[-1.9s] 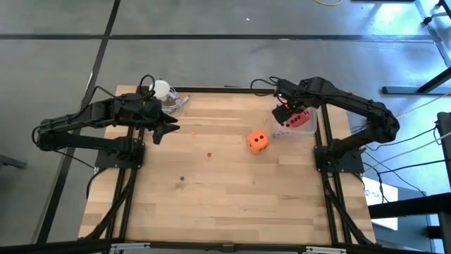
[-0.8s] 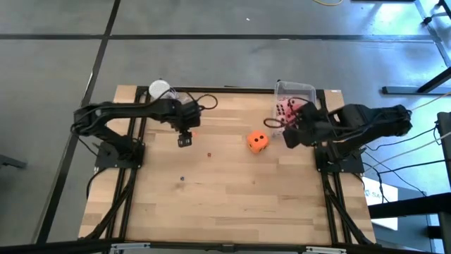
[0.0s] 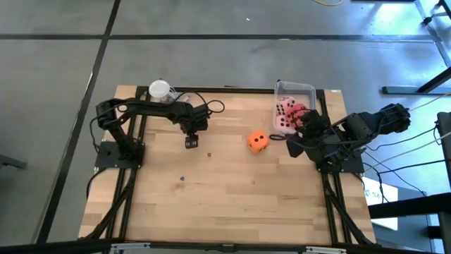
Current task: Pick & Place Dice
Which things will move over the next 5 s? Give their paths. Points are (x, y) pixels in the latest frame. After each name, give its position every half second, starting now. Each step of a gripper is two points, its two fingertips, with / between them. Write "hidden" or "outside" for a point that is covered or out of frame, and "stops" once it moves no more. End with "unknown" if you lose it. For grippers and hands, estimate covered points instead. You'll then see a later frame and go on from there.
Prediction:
robot's left gripper: (195, 130)/(196, 138) (193, 130)/(195, 137) (193, 130)/(193, 133) (192, 134)/(192, 134) (207, 133)/(207, 133) (227, 118)/(227, 118) (226, 123)/(226, 123) (226, 125)/(226, 125) stops
robot's right gripper: (286, 135)/(295, 129) (286, 135)/(295, 128) (285, 136)/(294, 129) (284, 137)/(293, 130) (284, 138)/(293, 130) (262, 140)/(267, 128) (241, 128)/(248, 116) (229, 132)/(236, 116) (223, 132)/(229, 117) (221, 130)/(227, 117) (221, 131)/(225, 120)

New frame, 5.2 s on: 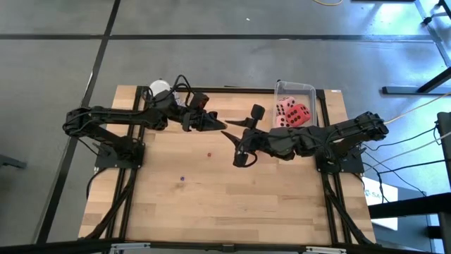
small orange die: (226, 126) (225, 127) (225, 127) (235, 124) (248, 120) hidden hidden hidden hidden hidden hidden
robot's left gripper: (225, 127)/(225, 127) (225, 128)/(225, 128) (226, 127)/(225, 127) (227, 126)/(225, 126) (224, 128)/(220, 128) (214, 130)/(212, 133) (198, 134)/(198, 137) (191, 139)/(192, 142) stops
robot's right gripper: (222, 130)/(225, 121) (222, 131)/(223, 125) (223, 129)/(224, 126) (224, 130)/(225, 128) (240, 124)/(241, 122) (277, 116)/(279, 115) (289, 114)/(291, 113) (287, 122)/(288, 121) (281, 122)/(286, 120) (278, 124)/(289, 119) (276, 121)/(285, 117)

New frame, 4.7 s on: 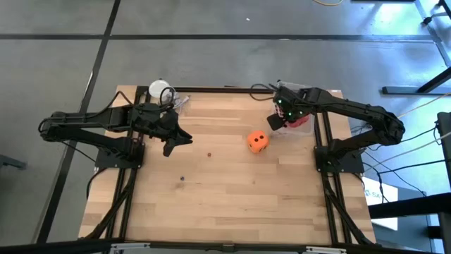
robot's left gripper: (191, 138)/(192, 141) (192, 136)/(193, 139) (199, 136)/(200, 143) (205, 143)/(206, 150) (207, 142)/(207, 150) (208, 147)/(207, 154) (210, 151)/(209, 159) (211, 151)/(210, 158) (211, 153)/(210, 157) (211, 157)/(211, 157) (225, 160)/(225, 160)
robot's right gripper: (276, 124)/(286, 119) (274, 125)/(282, 121) (273, 121)/(279, 118) (281, 126)/(288, 122) (277, 130)/(283, 126) (275, 130)/(280, 126) (275, 129)/(280, 125) (274, 127)/(280, 123) (273, 127)/(279, 123) (273, 127)/(279, 123) (270, 133)/(274, 127)

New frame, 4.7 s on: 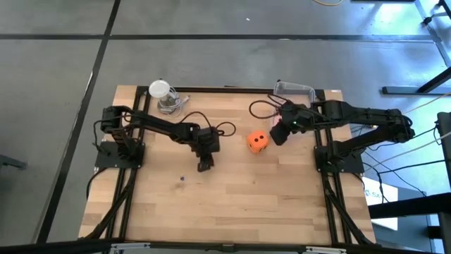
robot's left gripper: (213, 163)/(213, 163) (231, 143)/(231, 143) (237, 121)/(237, 121) (235, 119)/(235, 119) (235, 119)/(235, 119) (237, 119)/(237, 119) (237, 119)/(237, 119) (237, 122)/(237, 122) (237, 122)/(237, 122) (238, 120)/(236, 120) (231, 117)/(227, 118)
robot's right gripper: (273, 128)/(278, 124) (265, 132)/(269, 126) (253, 130)/(255, 120) (238, 128)/(244, 116) (235, 127)/(241, 114) (233, 125)/(238, 113) (233, 124)/(238, 115) (233, 123)/(236, 116) (234, 120)/(235, 118) (235, 121)/(237, 118) (247, 112)/(249, 110)

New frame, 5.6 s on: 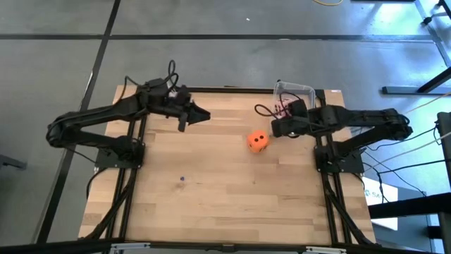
robot's left gripper: (210, 115)/(210, 117) (204, 121)/(204, 124) (189, 122)/(189, 125) (184, 126)/(184, 130) (184, 125)/(184, 128) (183, 125)/(183, 128) stops
robot's right gripper: (283, 119)/(285, 118) (286, 120)/(288, 119) (283, 121)/(285, 120) (282, 123)/(284, 122) (279, 124)/(285, 121) (278, 122)/(286, 119) (268, 132)/(272, 124) (263, 145)/(261, 134) (259, 156)/(255, 143) (262, 155)/(255, 139) (264, 148)/(260, 132)

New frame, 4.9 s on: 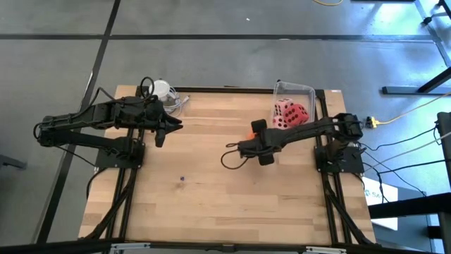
large orange die: (258, 141) (256, 139) (248, 145) (242, 147) (241, 147) (241, 147) (240, 148) (238, 151) (236, 153) (241, 138) (259, 110)
robot's right gripper: (261, 148)/(258, 132) (264, 147)/(261, 131) (252, 154)/(250, 137) (244, 158)/(241, 142) (242, 157)/(240, 143) (241, 154)/(240, 145) (240, 154)/(240, 147) (237, 154)/(237, 147) (237, 154)/(237, 151) (242, 142)/(242, 142) (266, 109)/(266, 109)

